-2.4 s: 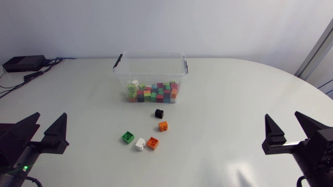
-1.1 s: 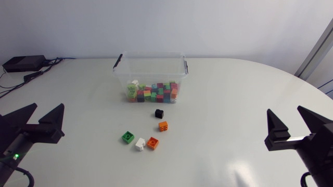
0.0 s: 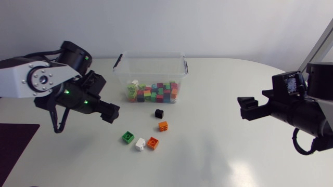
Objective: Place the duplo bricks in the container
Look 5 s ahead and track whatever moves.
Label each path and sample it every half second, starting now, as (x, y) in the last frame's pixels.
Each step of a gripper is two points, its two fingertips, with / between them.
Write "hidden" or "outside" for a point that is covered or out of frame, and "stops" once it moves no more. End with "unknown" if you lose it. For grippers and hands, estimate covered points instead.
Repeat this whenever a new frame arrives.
green duplo brick: (128, 137) (128, 137) (128, 138) (125, 136) (119, 125) (115, 103) (116, 85) (121, 74) (127, 63) (136, 55) (152, 84)
orange duplo brick: (163, 126) (163, 126) (163, 126) (163, 126) (163, 126) (163, 126) (163, 126) (166, 122) (170, 115) (176, 96) (179, 77)
robot's left gripper: (100, 111)/(119, 120) (115, 124)/(131, 134) (119, 132)/(133, 141) (123, 136)/(130, 140) (119, 127)/(124, 130) (115, 105)/(120, 107) (116, 84)/(122, 86) (118, 67)/(123, 69) (127, 63)/(132, 65) (136, 55)/(142, 56) (134, 48)/(151, 53)
robot's right gripper: (235, 102)/(261, 95) (215, 113)/(237, 104) (198, 119)/(217, 110) (185, 126)/(203, 115) (168, 128)/(186, 118) (158, 129)/(175, 120) (157, 131)/(172, 124) (160, 131)/(168, 127) (168, 119)/(174, 116) (173, 97)/(180, 95) (177, 84)/(184, 82)

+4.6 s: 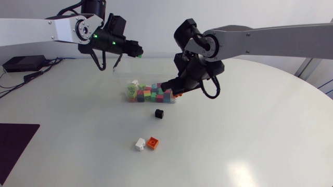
green duplo brick: (138, 54) (156, 91) stops
orange duplo brick: (177, 92) (179, 74) (172, 52) (166, 50) (162, 49) (165, 62) (167, 75) (168, 83) stops
white duplo brick: (140, 144) (140, 144) (140, 144) (140, 144) (140, 144) (140, 144) (140, 144) (141, 144) (141, 144) (138, 138) (132, 125)
robot's left gripper: (137, 53)/(145, 54) (133, 51)/(150, 55) (122, 59)/(139, 67) (119, 83)/(134, 95) (122, 99)/(134, 114) (126, 118)/(134, 137) (134, 127)/(132, 151) (141, 135)/(133, 157) (146, 138)/(137, 156) (142, 144)/(139, 151) (135, 127)/(133, 134)
robot's right gripper: (174, 96)/(182, 95) (175, 77)/(183, 76) (167, 56)/(175, 55) (163, 53)/(170, 52) (157, 52)/(167, 51) (155, 49)/(177, 45) (162, 77)/(183, 67) (172, 114)/(189, 99) (178, 130)/(193, 114) (176, 137)/(191, 120) (163, 153)/(176, 133)

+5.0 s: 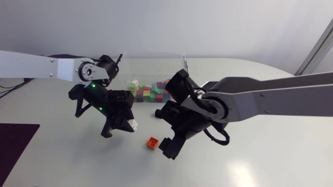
white duplo brick: (132, 125) (130, 96) (128, 69) (128, 54) (135, 52) hidden (142, 87) (142, 87) (142, 87) hidden hidden
orange duplo brick: (152, 143) (152, 143) (154, 142) (154, 144) hidden (165, 106) (173, 70) (167, 55) hidden (160, 84) (160, 84)
robot's left gripper: (135, 127)/(133, 134) (132, 97)/(133, 104) (129, 71)/(132, 76) (129, 56)/(133, 59) (136, 52)/(141, 55) (138, 51)/(149, 57) (127, 52)/(144, 60) (128, 79)/(144, 89) (131, 96)/(146, 108) (134, 101)/(150, 113) (143, 105)/(159, 115)
robot's right gripper: (163, 153)/(176, 133) (150, 155)/(163, 135) (147, 153)/(159, 136) (152, 151)/(157, 143) (155, 139)/(160, 132) (169, 115)/(175, 109) (174, 74)/(180, 70) (165, 59)/(171, 56) (161, 59)/(168, 57) (168, 53)/(185, 48) (195, 53)/(217, 48)

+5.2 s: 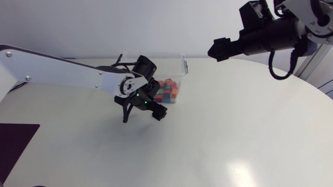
black duplo brick: hidden (159, 114) (159, 114) (159, 114) (158, 111) (152, 97) (143, 73) (138, 59) (140, 58) (144, 71) (147, 84)
robot's left gripper: (147, 107)/(162, 117) (152, 109)/(166, 118) (154, 113)/(164, 119) (155, 114)/(164, 118) (157, 114)/(162, 118) (150, 93)/(157, 96) (142, 74)/(150, 77) (137, 53)/(144, 56) (141, 55)/(147, 57) (138, 55)/(155, 61) (110, 27)/(134, 34)
robot's right gripper: (205, 57)/(227, 52) (215, 79)/(237, 73) (233, 83)/(257, 77) (249, 87)/(275, 80) (269, 90)/(300, 82) (280, 97)/(317, 90) (278, 108)/(315, 102) (274, 109)/(309, 104) (265, 112)/(299, 107) (259, 117)/(292, 109) (257, 119)/(290, 112)

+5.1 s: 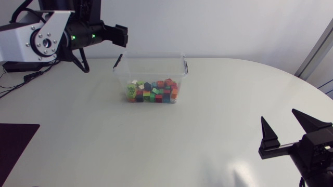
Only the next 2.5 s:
robot's left gripper: (105, 28)/(129, 35) (76, 33)/(104, 41) (60, 60)/(90, 68) (47, 85)/(79, 92) (42, 101)/(73, 106) (43, 115)/(72, 117)

